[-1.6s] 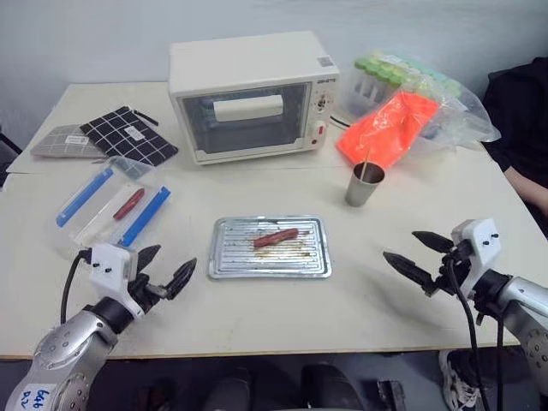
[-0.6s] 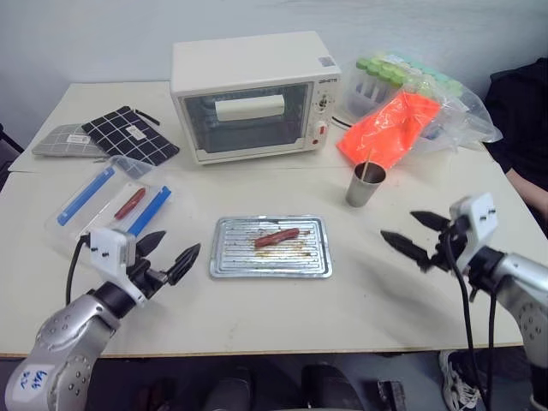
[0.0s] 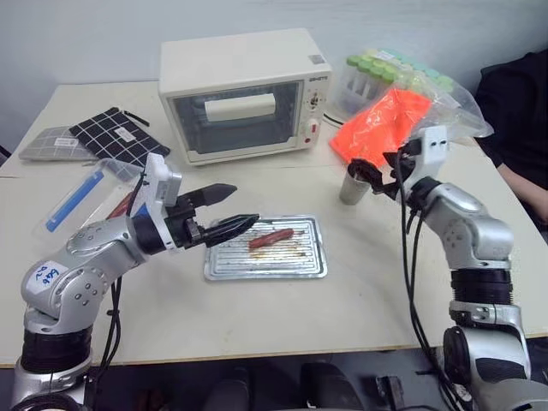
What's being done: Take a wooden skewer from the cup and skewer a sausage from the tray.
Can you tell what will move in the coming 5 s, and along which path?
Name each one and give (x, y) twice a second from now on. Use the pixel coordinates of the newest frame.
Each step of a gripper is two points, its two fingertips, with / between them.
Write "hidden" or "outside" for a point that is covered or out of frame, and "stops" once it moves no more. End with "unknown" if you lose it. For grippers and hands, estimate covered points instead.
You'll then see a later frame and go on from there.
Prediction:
wooden skewer: (355, 173) (352, 173) (349, 173) (347, 158) (346, 95) (301, 129) (293, 147) (287, 153) stops
left gripper: (237, 187)/(259, 216) (241, 185)/(263, 214) (246, 183)/(267, 212) (255, 180)/(277, 211) (272, 169)/(295, 199) (277, 143)/(310, 164) (280, 149)/(305, 163) (281, 155)/(297, 161) (283, 155)/(295, 156) (281, 143)/(296, 146) (281, 141)/(298, 147)
right gripper: (352, 159)/(383, 153) (351, 154)/(372, 149) (350, 148)/(361, 145) (350, 129)/(355, 127) (355, 57)/(360, 55) (313, 85)/(317, 82) (303, 110)/(307, 107) (297, 118)/(300, 115) stops

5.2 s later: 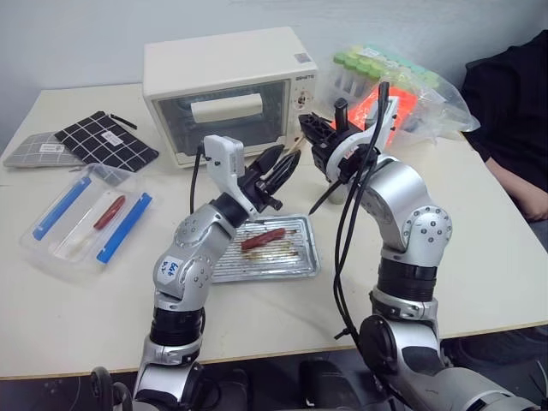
wooden skewer: (289, 152) (287, 152) (285, 152) (240, 170) (186, 199) (181, 211) (183, 215) (187, 213) stops
left gripper: (283, 145)/(301, 151) (286, 144)/(297, 149) (288, 144)/(293, 147) (239, 165)/(243, 169) (183, 195)/(187, 200) (176, 208)/(179, 214) (179, 212)/(181, 218) (182, 210)/(185, 216) stops
right gripper: (298, 117)/(302, 115) (296, 117)/(301, 115) (295, 117)/(299, 115) (289, 153)/(295, 138) (283, 206)/(288, 174) (274, 235)/(274, 204) (265, 248)/(262, 223) (262, 250)/(261, 229) (259, 251)/(260, 235) (257, 250)/(259, 237) (266, 248)/(267, 236)

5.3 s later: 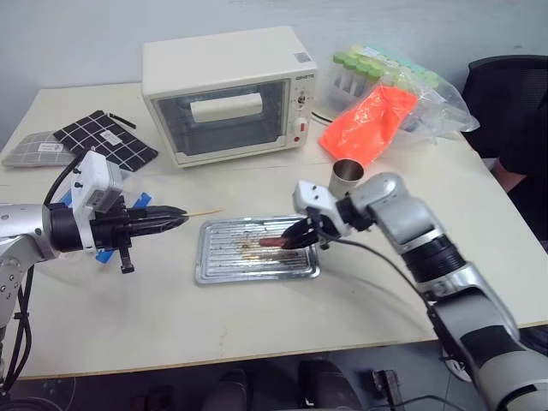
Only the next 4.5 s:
wooden skewer: (189, 215) (218, 225) (235, 227) (238, 225) (239, 223) (247, 222) (265, 219) (207, 217) (127, 208) (63, 206)
red sausage: (283, 241) (307, 230) (307, 222) (308, 218) (308, 218) (307, 219) (308, 218) (244, 208) (157, 191) (86, 183)
left gripper: (187, 212)/(189, 218) (216, 221)/(219, 227) (233, 223)/(236, 230) (235, 221)/(237, 228) (235, 219)/(237, 226) (244, 218)/(246, 225) (262, 216)/(264, 223) (203, 215)/(206, 220) (123, 208)/(128, 212) (57, 205)/(63, 208)
right gripper: (281, 247)/(281, 235) (305, 238)/(304, 224) (303, 230)/(303, 216) (303, 226)/(303, 212) (304, 225)/(303, 211) (302, 227)/(301, 212) (295, 219)/(293, 208) (298, 205)/(297, 187) (304, 189)/(304, 163) (305, 181)/(307, 150)

